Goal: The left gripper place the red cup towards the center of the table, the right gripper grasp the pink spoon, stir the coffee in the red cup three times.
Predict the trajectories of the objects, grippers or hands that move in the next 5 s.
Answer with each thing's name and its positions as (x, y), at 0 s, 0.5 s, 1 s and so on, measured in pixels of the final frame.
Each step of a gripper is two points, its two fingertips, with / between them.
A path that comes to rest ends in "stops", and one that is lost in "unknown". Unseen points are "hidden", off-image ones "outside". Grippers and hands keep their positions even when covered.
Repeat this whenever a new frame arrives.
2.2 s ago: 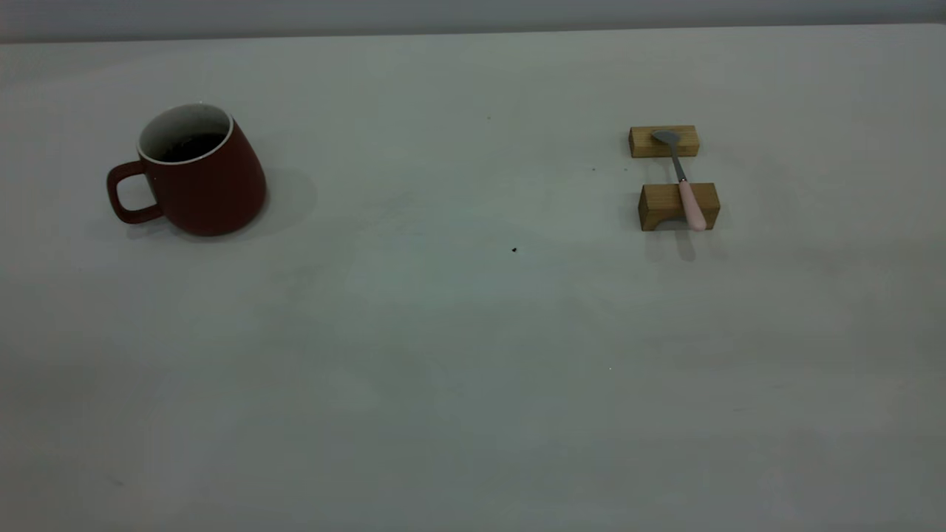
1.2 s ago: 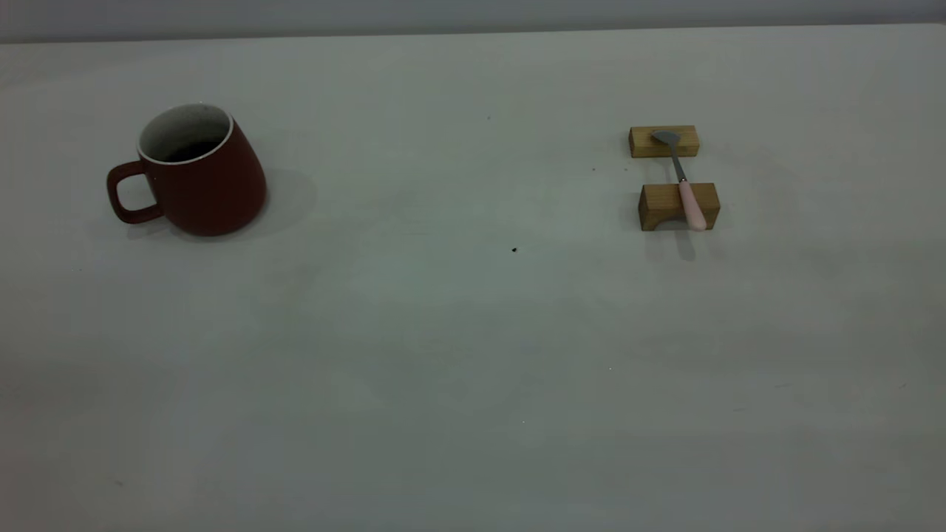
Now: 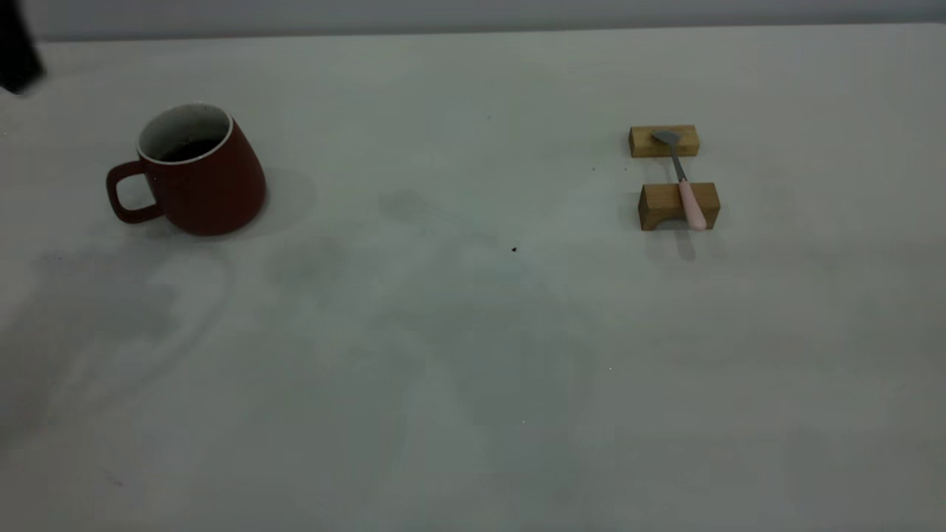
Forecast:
red cup: (194, 170) (194, 170) (194, 170) (194, 170) (196, 171) (241, 178) (330, 191) (398, 194) (421, 191) stops
robot's left gripper: outside/(17, 75) (71, 65)/(108, 107) (59, 116)/(79, 162) (101, 156)/(116, 198) (131, 161)/(139, 189) (161, 170)/(164, 186) (278, 181)/(280, 199) (356, 181)/(357, 200) (368, 180)/(370, 221) (333, 21)/(353, 68) outside

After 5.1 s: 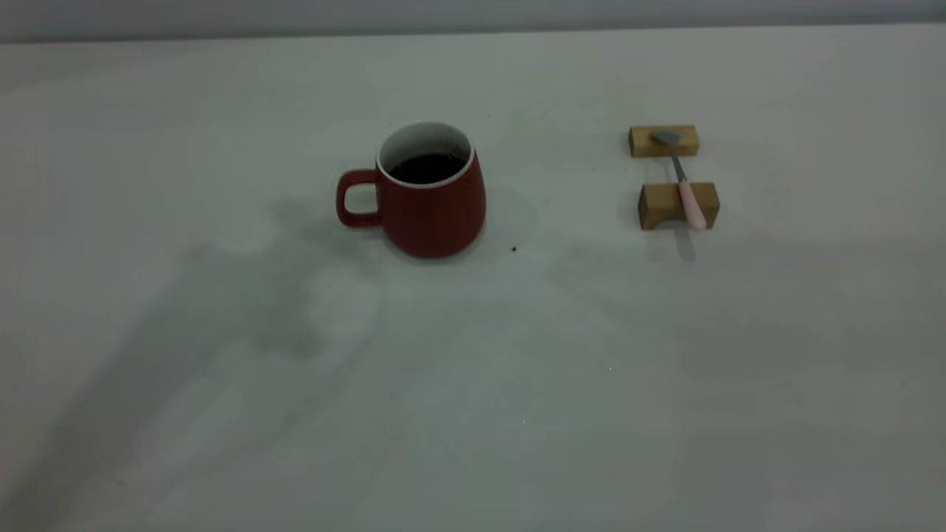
robot's right gripper: outside outside outside outside outside outside outside (754, 127)/(838, 120) (637, 208)/(704, 193) (640, 217)/(703, 199) (666, 240)/(727, 224)

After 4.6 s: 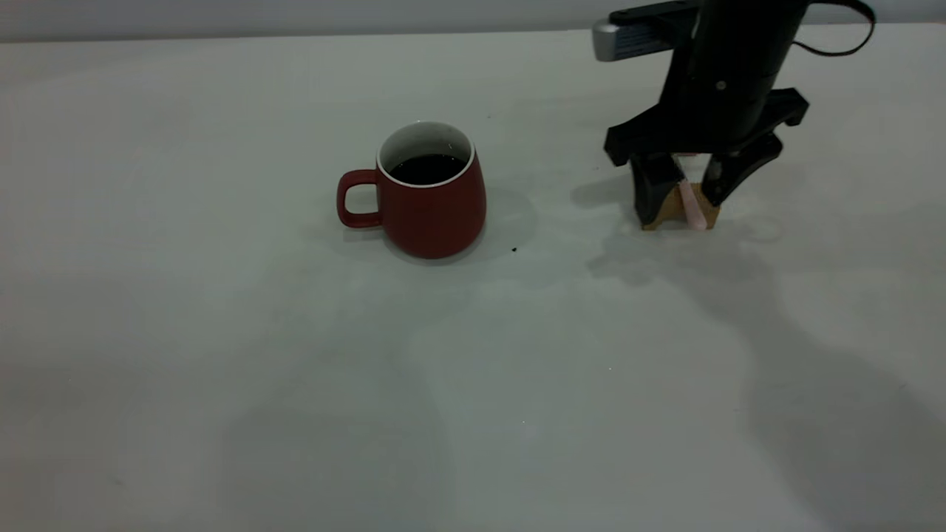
pink-handled spoon: (681, 180) (681, 180) (696, 162) hidden (393, 15) (394, 59) (409, 106) (411, 126) (402, 138) (419, 137) (392, 141)
robot's right gripper: (644, 216)/(707, 198) (668, 239)/(727, 223) (694, 224)/(708, 220) (569, 32)/(586, 42) outside outside/(350, 1) (349, 63)/(345, 76) (382, 74)/(378, 84) (385, 78)/(382, 90) (365, 71)/(363, 84) (342, 82)/(340, 95)

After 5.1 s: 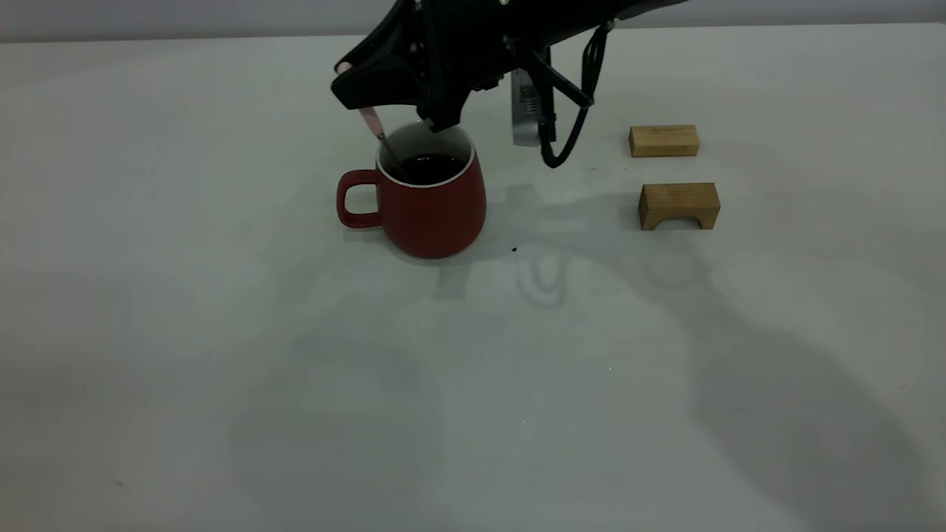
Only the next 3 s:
pink-handled spoon: (386, 142) (394, 149) (401, 156) stops
robot's right gripper: (346, 81)/(344, 94) (368, 103)/(368, 119) (398, 23)/(434, 86) outside outside outside outside

